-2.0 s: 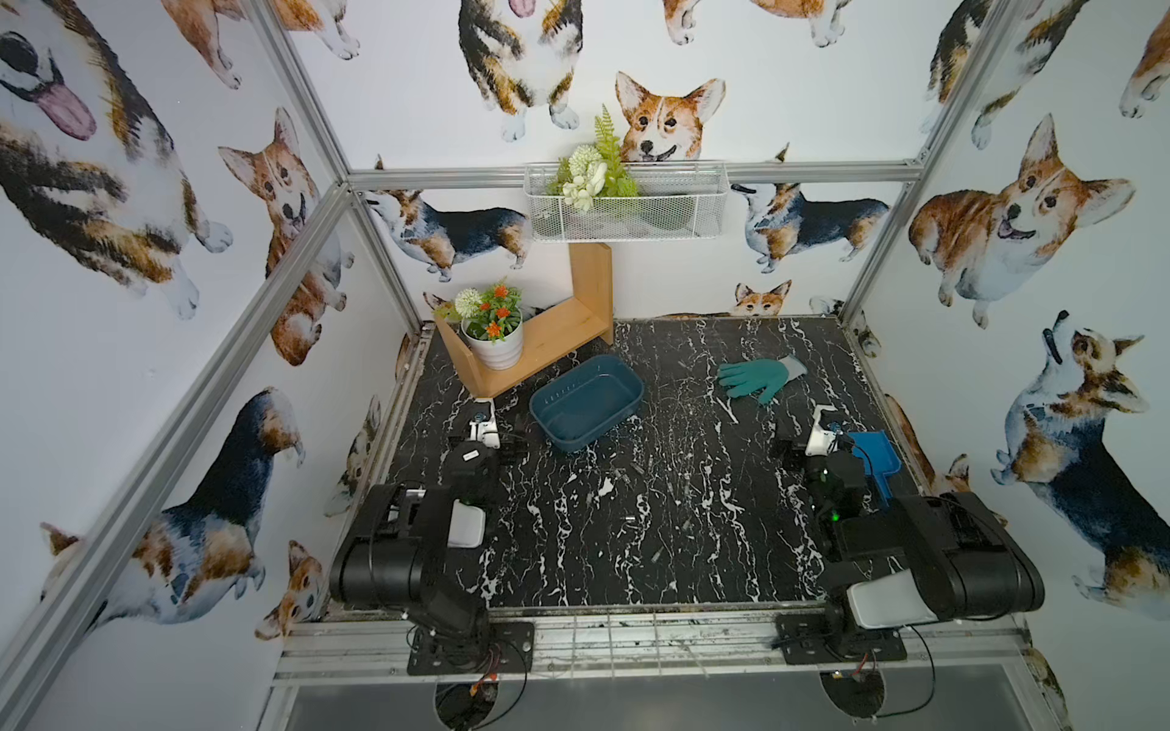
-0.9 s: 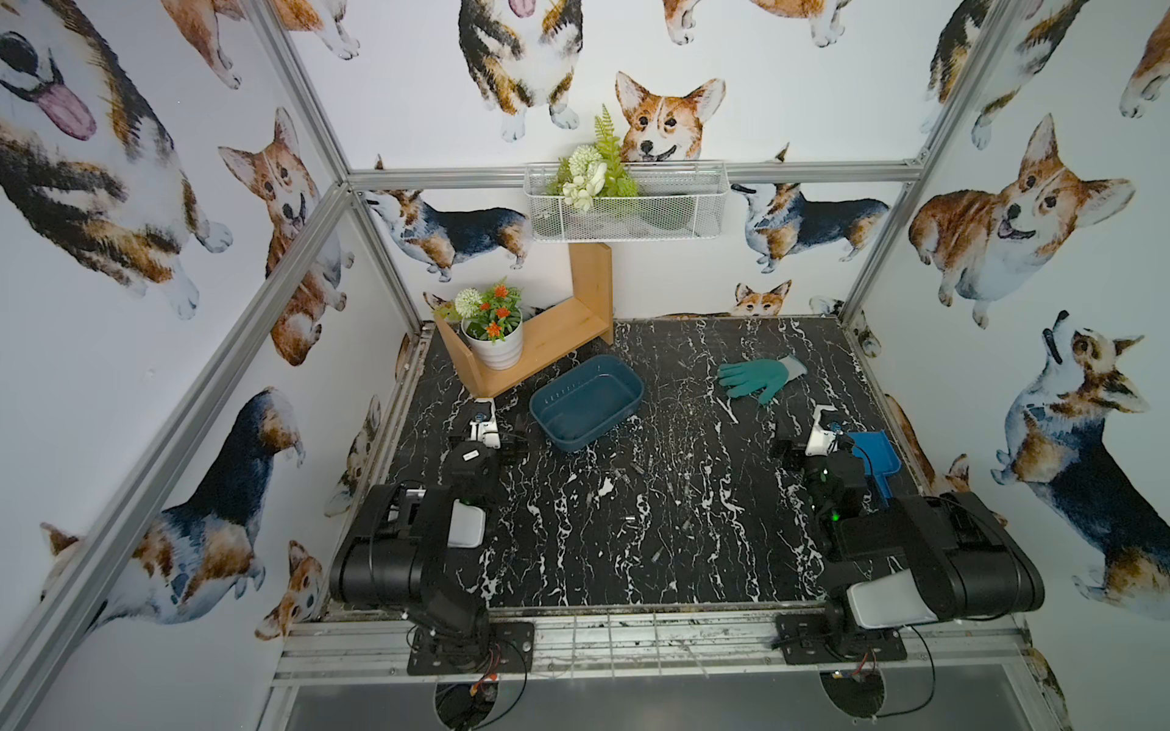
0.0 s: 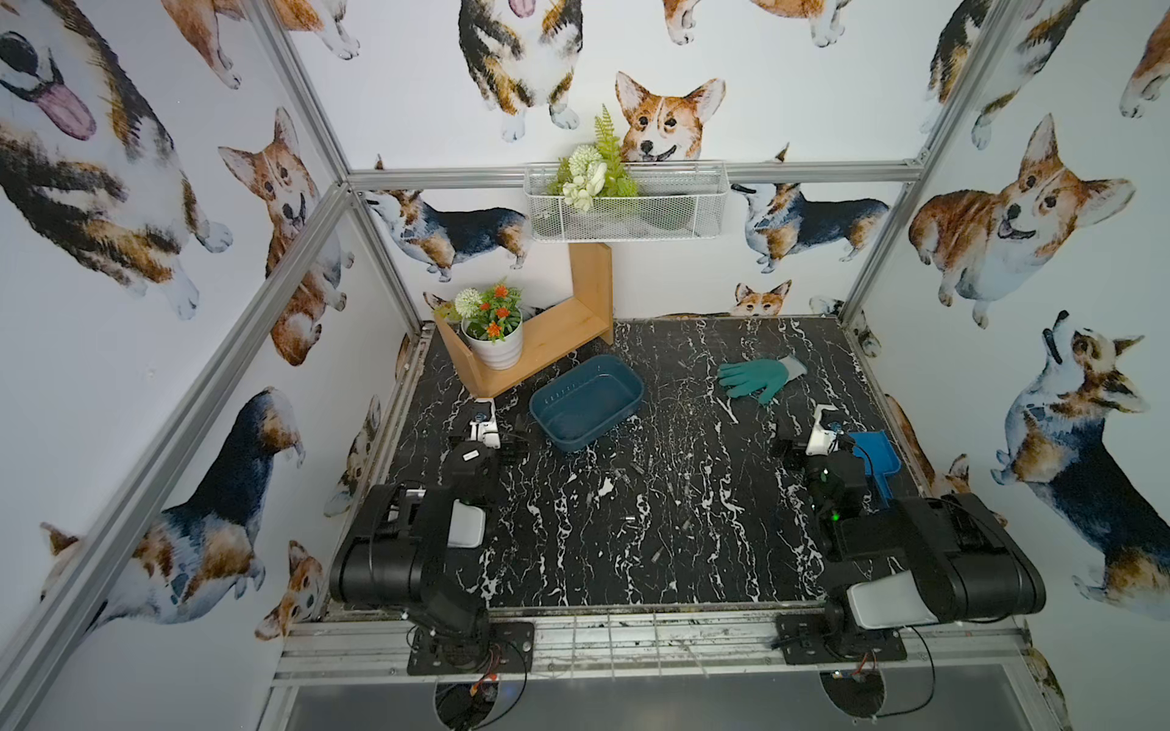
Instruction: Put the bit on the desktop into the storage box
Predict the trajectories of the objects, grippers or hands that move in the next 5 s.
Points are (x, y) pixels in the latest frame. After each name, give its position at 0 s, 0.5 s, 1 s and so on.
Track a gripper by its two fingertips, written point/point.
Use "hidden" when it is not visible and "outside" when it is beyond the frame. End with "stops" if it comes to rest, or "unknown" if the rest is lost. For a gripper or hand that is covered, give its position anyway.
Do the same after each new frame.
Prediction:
small metal bit: (686, 503) (686, 503) (686, 503) (686, 503) (686, 503) (686, 503) (686, 503) (686, 503) (686, 503) (671, 479) (624, 436)
left gripper: (510, 433)/(525, 450) (494, 417)/(506, 431) (503, 426)/(517, 444) (531, 436)/(544, 456) (559, 446)/(571, 467) stops
right gripper: (773, 451)/(782, 435) (792, 417)/(803, 398) (744, 431)/(751, 409) (718, 464)/(722, 443) (693, 496)/(693, 476) (686, 504)/(686, 486) (685, 507)/(683, 489) (684, 506)/(682, 493) (686, 506)/(684, 499) (673, 482)/(669, 475) (626, 440)/(622, 433)

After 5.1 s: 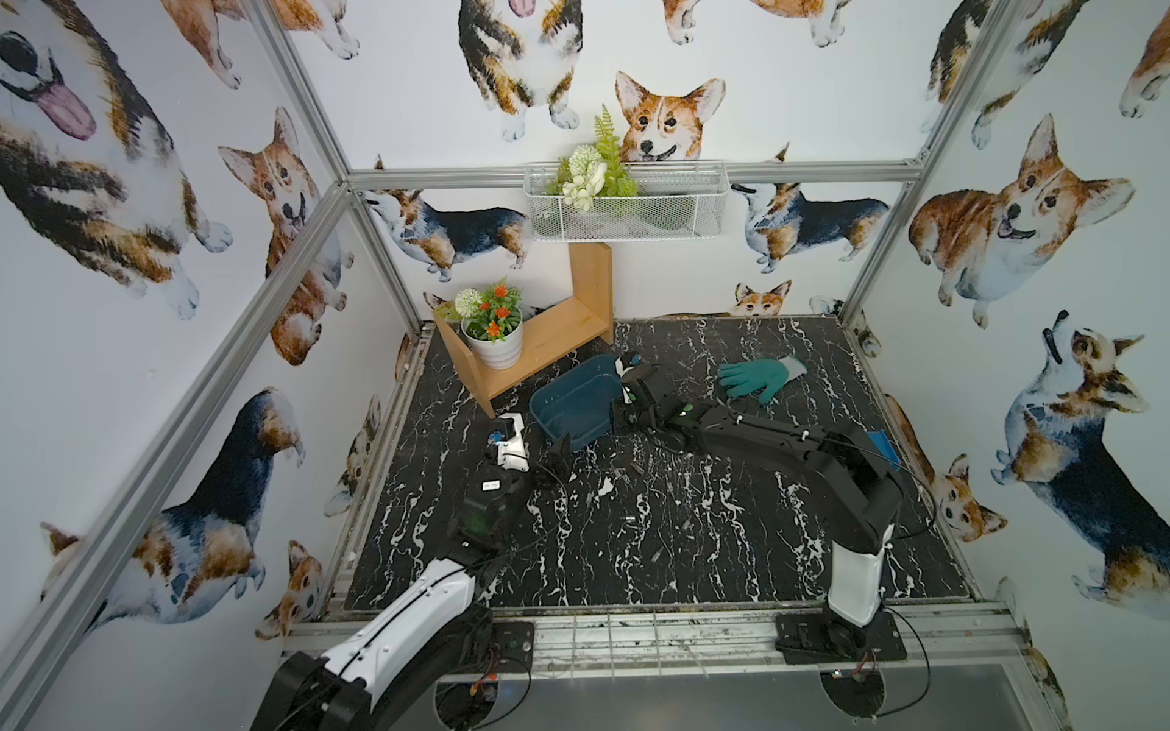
teal storage box: (587, 402) (587, 402) (599, 403) (611, 404) (623, 406) stops
small metal bit: (614, 428) (601, 406) (612, 401) (622, 396) (633, 391) stops
left gripper: (563, 444)/(574, 470) (558, 446)/(569, 471) (558, 446)/(569, 471) (558, 446)/(569, 471) (558, 446)/(569, 471) (560, 447)/(571, 472) (569, 461)/(579, 480) (589, 491)/(594, 509) (598, 499)/(603, 514) (605, 504)/(609, 518) (607, 508)/(611, 518)
right gripper: (616, 431)/(612, 424) (603, 409)/(600, 400) (621, 412)/(617, 403) (639, 415)/(635, 405) (656, 418)/(653, 408) (672, 423)/(669, 408) (704, 453)/(702, 431) (720, 475)/(718, 452) (725, 472)/(728, 449) stops

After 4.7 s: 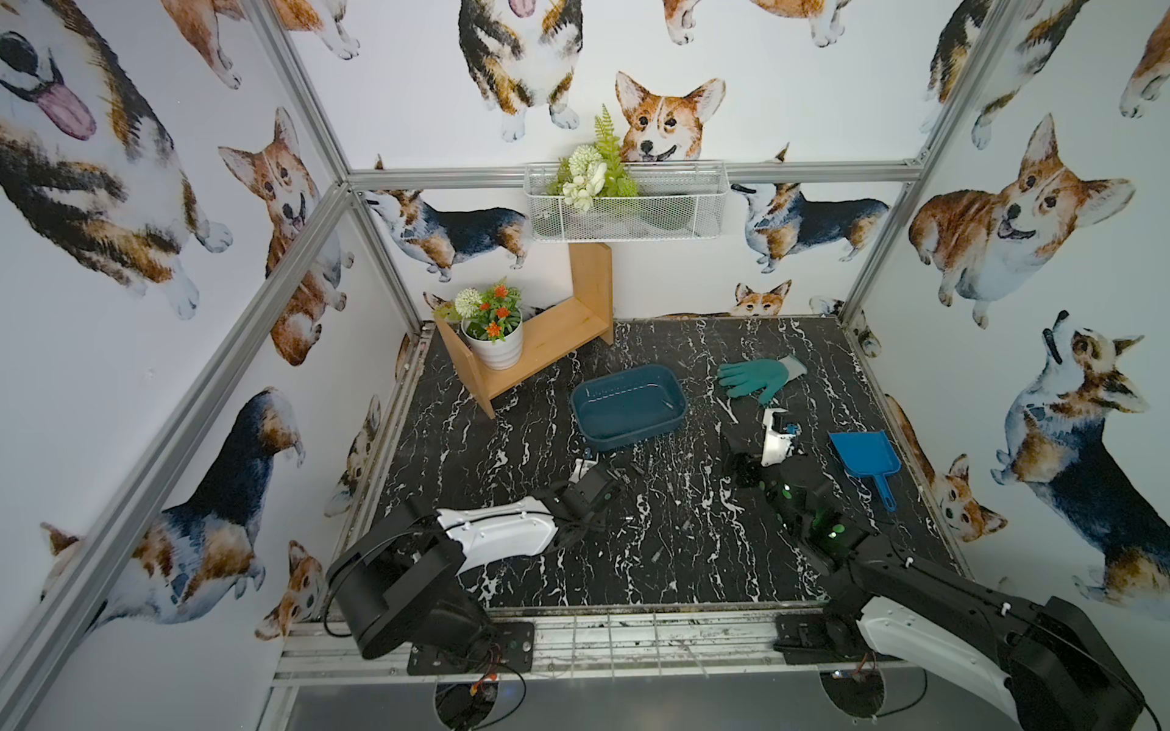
small metal bit: (609, 514) hidden hidden hidden hidden hidden hidden (603, 431) stops
left gripper: (607, 506)/(611, 519) (607, 508)/(611, 518) (607, 507)/(611, 514) (605, 472)/(609, 479) (605, 437)/(609, 446) (603, 418)/(606, 431) (588, 438)/(591, 456) (569, 463)/(575, 482) stops
right gripper: (728, 471)/(731, 448) (728, 471)/(731, 448) (728, 471)/(731, 448) (728, 471)/(731, 448) (728, 471)/(731, 448) (725, 472)/(728, 448) (703, 484)/(704, 461) (671, 503)/(669, 483) (667, 510)/(664, 494) (668, 512)/(665, 502) (669, 512)/(665, 504)

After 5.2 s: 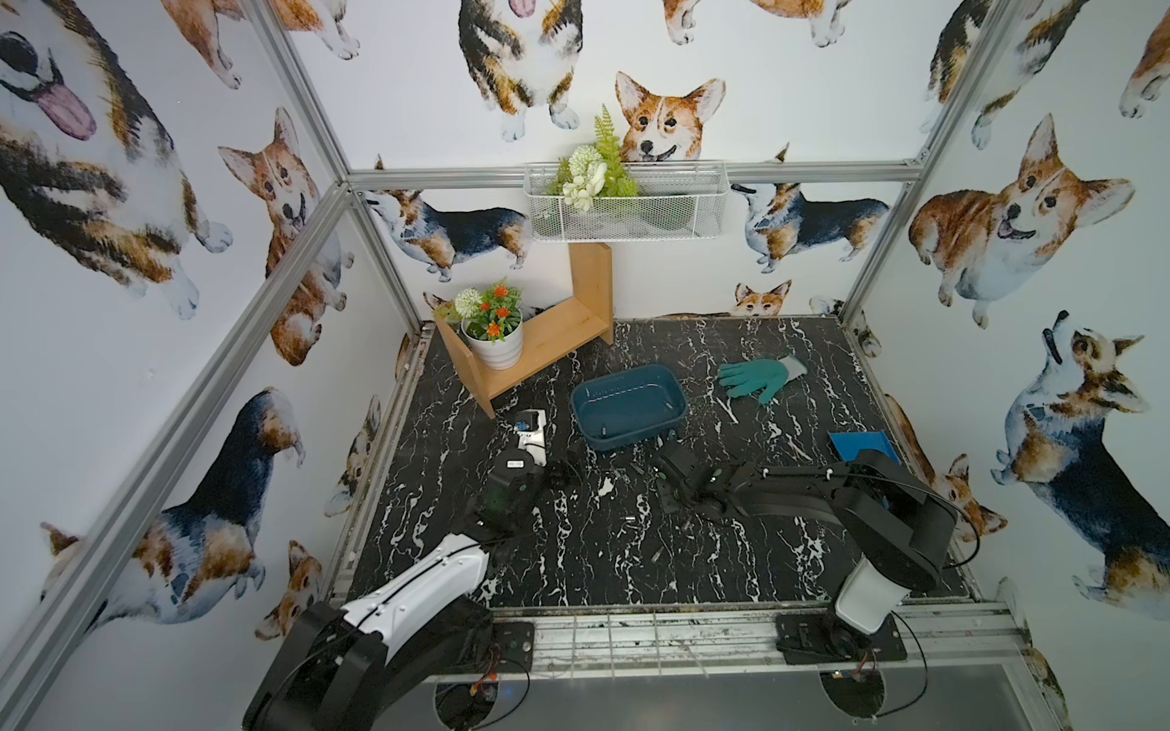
small metal bit: (667, 508) (661, 485) (647, 440) (639, 423) stops
left gripper: (569, 462)/(574, 482) (571, 466)/(576, 487) (572, 467)/(577, 489) (572, 468)/(578, 490) (575, 466)/(580, 489) (598, 477)/(599, 502) (627, 503)/(622, 524) (643, 514)/(633, 532) (638, 517)/(627, 530) stops
right gripper: (669, 512)/(665, 504) (663, 488)/(659, 481) (649, 442)/(645, 435) (639, 421)/(637, 409) (654, 425)/(651, 408) (689, 454)/(687, 434) (717, 481)/(717, 459) stops

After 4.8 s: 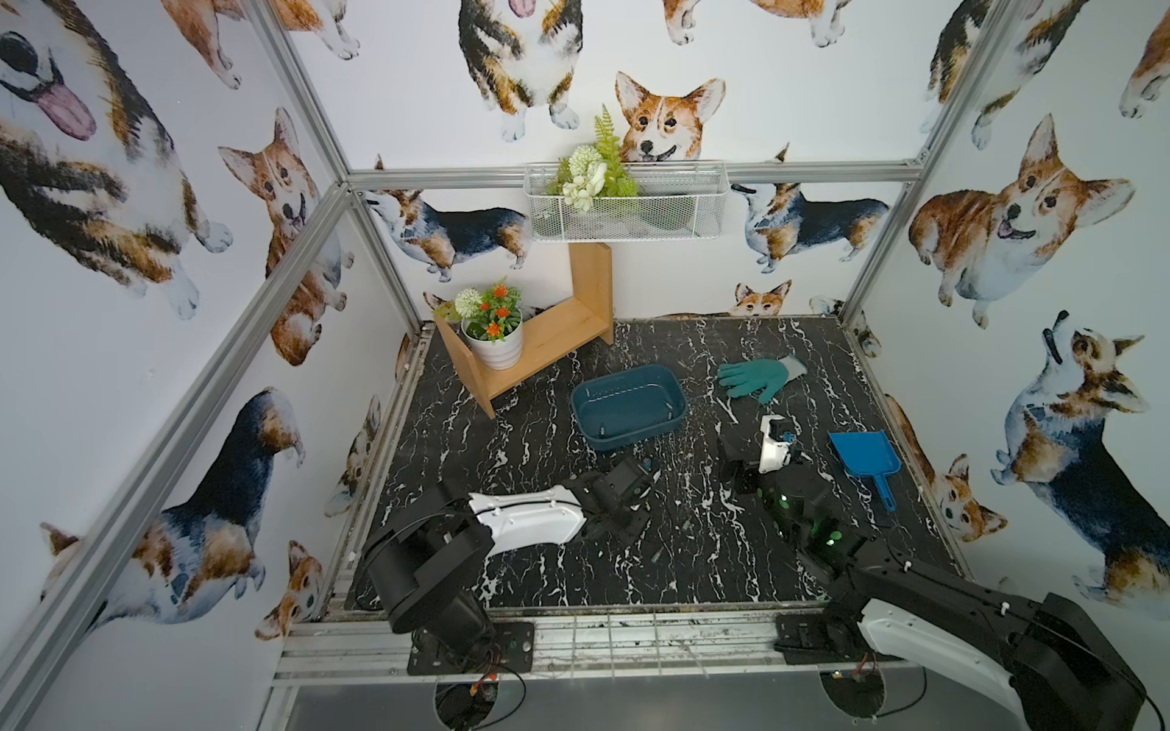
left gripper: (634, 517)/(625, 528) (634, 517)/(625, 528) (634, 518)/(626, 527) (633, 519)/(627, 524) (633, 519)/(627, 524) (636, 493)/(631, 499) (631, 442)/(626, 448) (619, 416)/(615, 426) (609, 417)/(606, 436) (571, 465)/(574, 485) (569, 465)/(574, 485)
right gripper: (724, 481)/(726, 457) (724, 481)/(726, 457) (724, 481)/(726, 457) (724, 481)/(726, 457) (724, 481)/(726, 457) (724, 481)/(726, 457) (724, 481)/(726, 457) (724, 481)/(726, 457) (718, 486)/(719, 462) (694, 510)/(693, 486) (686, 532)/(684, 509)

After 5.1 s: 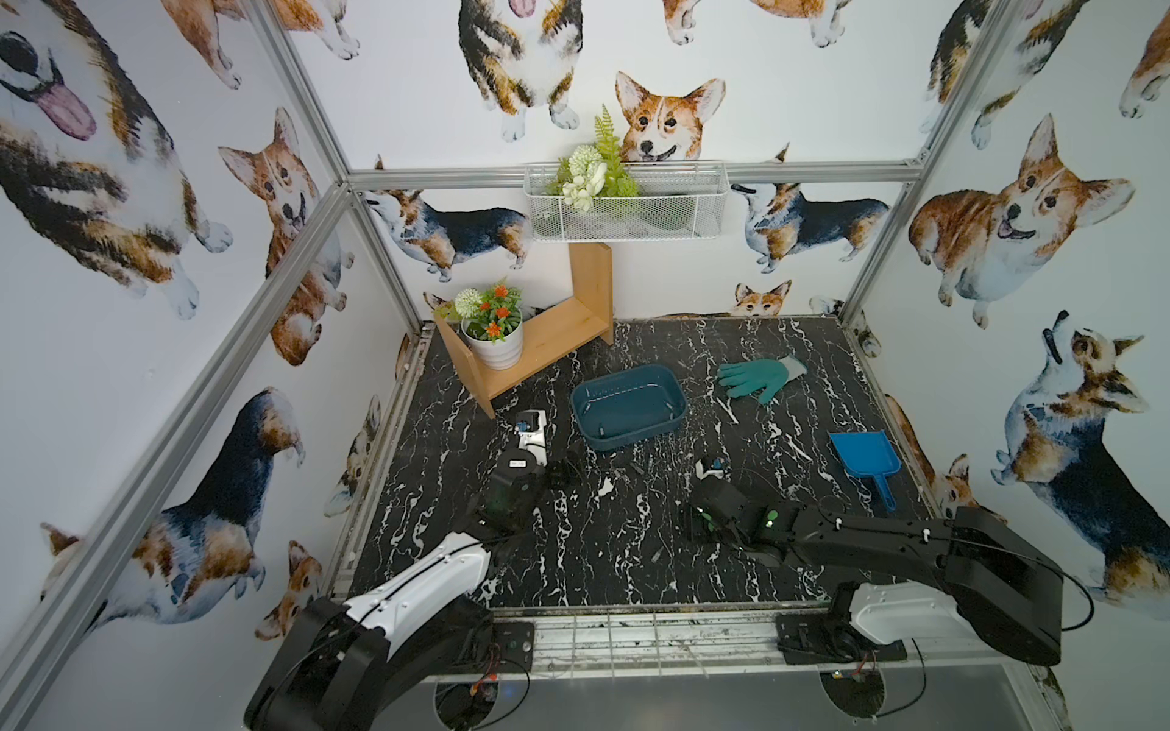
small metal bit: (676, 545) (676, 545) (676, 545) (676, 545) (676, 545) (668, 510) (657, 464) (647, 420) stops
left gripper: (569, 464)/(574, 484) (569, 464)/(574, 484) (569, 464)/(574, 484) (569, 464)/(574, 484) (569, 464)/(574, 484) (569, 464)/(574, 484) (569, 464)/(574, 484) (569, 464)/(574, 484) (570, 463)/(575, 484) (589, 478)/(589, 500) (635, 517)/(627, 539)
right gripper: (684, 537)/(682, 515) (682, 545)/(680, 527) (679, 546)/(677, 531) (677, 548)/(673, 538) (678, 548)/(674, 541) (670, 514)/(667, 506) (659, 466)/(656, 459) (650, 422)/(647, 415) (668, 426)/(665, 410) (694, 449)/(690, 427) (716, 469)/(715, 447)

